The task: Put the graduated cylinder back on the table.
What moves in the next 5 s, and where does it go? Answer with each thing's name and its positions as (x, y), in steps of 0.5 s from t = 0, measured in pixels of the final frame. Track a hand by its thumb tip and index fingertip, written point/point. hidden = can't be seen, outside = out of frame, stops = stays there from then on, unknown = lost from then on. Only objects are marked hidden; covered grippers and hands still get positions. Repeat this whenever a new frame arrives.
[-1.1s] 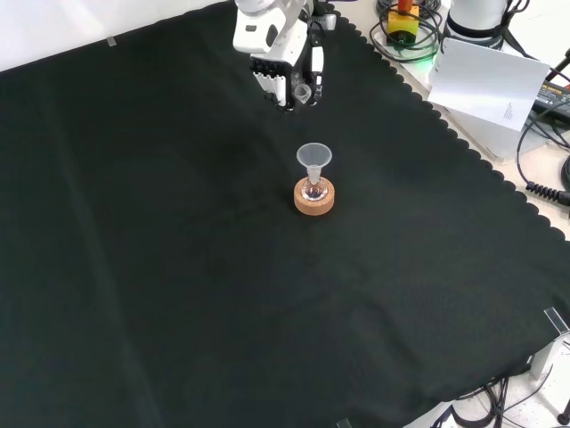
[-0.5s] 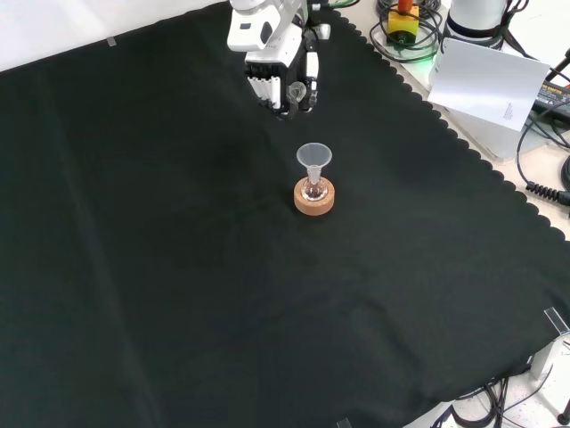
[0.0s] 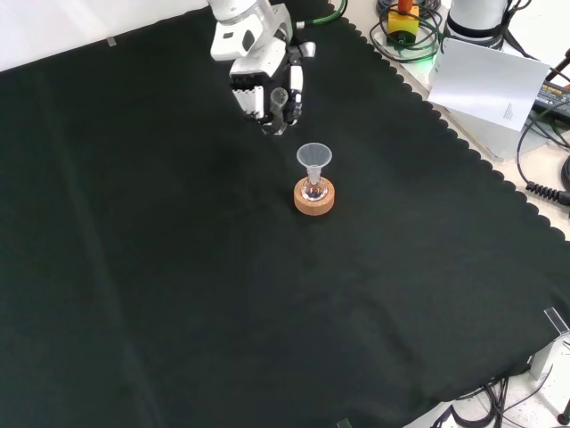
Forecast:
clear graduated cylinder: (276, 111) (261, 129) (249, 144) (246, 152) (241, 157) (239, 157) (239, 157) (241, 157) (241, 156) (239, 155) (235, 154)
white five-fingered robot hand: (290, 119)/(267, 122) (274, 139)/(249, 139) (262, 154)/(237, 152) (259, 163)/(233, 159) (254, 167)/(228, 164) (252, 168)/(226, 166) (253, 168)/(227, 166) (254, 168)/(228, 166) (255, 165)/(227, 163) (253, 165)/(224, 162) (249, 161)/(218, 160)

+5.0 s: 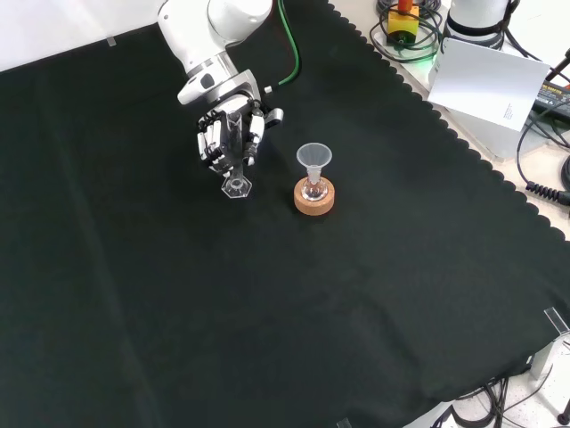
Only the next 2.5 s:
white five-fingered robot hand: (249, 161)/(218, 160) (250, 160)/(214, 160) (248, 153)/(203, 156) (248, 150)/(190, 150) (246, 134)/(179, 130) (243, 115)/(171, 106)

